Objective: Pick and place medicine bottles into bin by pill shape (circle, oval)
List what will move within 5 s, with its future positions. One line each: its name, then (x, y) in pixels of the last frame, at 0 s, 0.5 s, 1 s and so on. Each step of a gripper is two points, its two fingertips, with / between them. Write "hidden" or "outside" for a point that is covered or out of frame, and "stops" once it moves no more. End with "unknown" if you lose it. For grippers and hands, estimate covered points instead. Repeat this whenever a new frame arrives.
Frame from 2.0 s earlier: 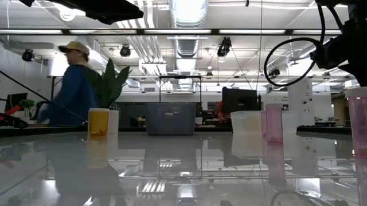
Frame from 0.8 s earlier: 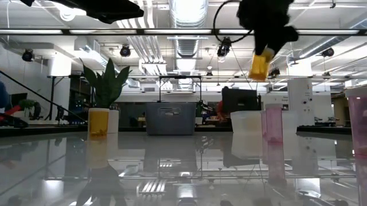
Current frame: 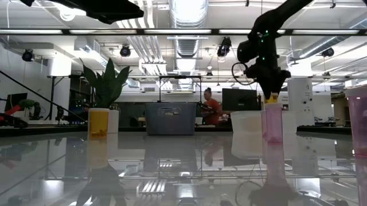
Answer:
amber pill bottle: (271, 104) (261, 118) (256, 122) stops
robot's left gripper: (142, 12)/(138, 8) (142, 12)/(138, 8) (142, 12)/(138, 8) (142, 12)/(138, 8) (141, 13)/(138, 7) (146, 44)/(146, 35) (159, 38)/(160, 23) (110, 28)/(113, 3) outside outside outside
robot's right gripper: (267, 100)/(274, 100) (263, 110)/(269, 109) (264, 112)/(271, 110) (265, 109)/(273, 107) (250, 69)/(257, 71) (240, 29)/(241, 38) (239, 6)/(233, 15) (240, 1)/(234, 7) (239, 7)/(233, 13) stops

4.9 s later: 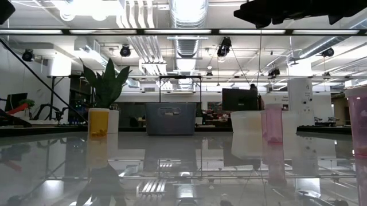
slim amber pill bottle: hidden hidden hidden hidden (21, 69) (141, 60) (180, 88) (173, 107) (171, 115) stops
robot's left gripper: outside outside outside outside (11, 49)/(18, 42) (156, 38)/(160, 33) (176, 82)/(179, 81) (166, 103)/(169, 102) (166, 109)/(169, 109) (169, 109)/(172, 109) (169, 109)/(172, 108)

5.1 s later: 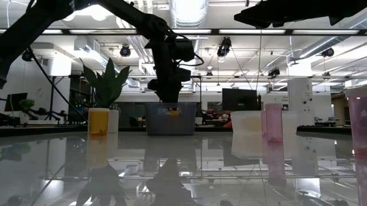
robot's left gripper: (169, 109)/(172, 108) (169, 109)/(173, 108) (167, 99)/(174, 98) (188, 53)/(192, 46) (184, 19)/(175, 5) (167, 24)/(159, 15) (153, 22)/(150, 19) (145, 33)/(144, 33) (139, 37)/(137, 37) (133, 38)/(131, 39) (126, 34)/(124, 34)
robot's right gripper: (240, 14)/(233, 18) (240, 14)/(233, 18) (240, 15)/(233, 19) (240, 23)/(234, 28) (251, 48)/(247, 58) (257, 35)/(255, 54) (250, 13)/(251, 35) (225, 45)/(232, 60) (246, 88)/(257, 89) (255, 90)/(269, 89) (251, 103)/(271, 102)

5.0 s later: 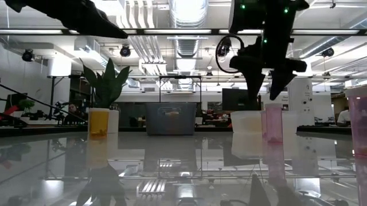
small pink pill bottle: (267, 124) (267, 124) (266, 122) (263, 119) (239, 94) (202, 75) (177, 89) (166, 106) (167, 111) (170, 117) (171, 118)
robot's left gripper: (126, 34)/(124, 34) (122, 31)/(119, 30) (121, 32)/(119, 31) (121, 32)/(119, 32) (118, 28)/(116, 27) stops
robot's right gripper: (251, 103)/(271, 102) (254, 114)/(272, 113) (259, 117)/(271, 116) (260, 116)/(267, 116) (235, 87)/(241, 88) (199, 68)/(205, 69) (173, 81)/(178, 82) (163, 99)/(168, 99) (163, 104)/(168, 104) (164, 109)/(169, 109) (165, 115)/(170, 115)

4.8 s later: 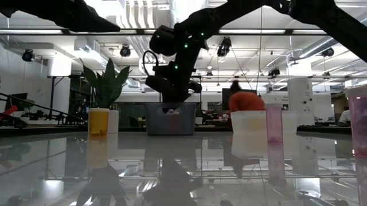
robot's left gripper: (119, 28)/(116, 27) (119, 27)/(116, 27) (119, 27)/(117, 27) (119, 28)/(117, 28) (120, 25)/(118, 24) (122, 23)/(120, 22) (124, 24)/(122, 22) (127, 40)/(127, 33) (85, 79)/(83, 64) (75, 116)/(78, 118) (87, 122)/(93, 124)
robot's right gripper: (165, 113)/(170, 112) (162, 115)/(171, 114) (161, 102)/(172, 102) (164, 71)/(174, 74) (195, 68)/(202, 70) (208, 60)/(210, 63) (207, 56)/(208, 60) (215, 39)/(213, 47) (228, 49)/(225, 57) (230, 56)/(226, 63) (231, 58)/(227, 64)

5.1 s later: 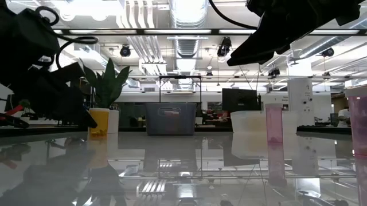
wide amber pill bottle: (98, 122) (102, 122) (107, 122) (111, 122) (115, 119) (119, 117) (126, 111) (140, 91) (155, 71) (164, 58) (165, 54)
robot's left gripper: (87, 123)/(94, 125) (92, 128)/(100, 130) (101, 127)/(110, 129) (102, 125)/(114, 127) (103, 125)/(114, 129) (109, 127)/(116, 129) (129, 111)/(133, 112) (157, 69)/(160, 68) (163, 67)/(167, 66) (163, 67)/(166, 66) (163, 64)/(167, 62)
robot's right gripper: (231, 58)/(227, 64) (230, 58)/(227, 64) (231, 58)/(227, 65) (232, 61)/(228, 67) (232, 60)/(228, 67) (232, 60)/(228, 67) (230, 57)/(227, 64) (220, 31)/(218, 41) outside/(207, 9) outside/(182, 14) (161, 37)/(169, 45)

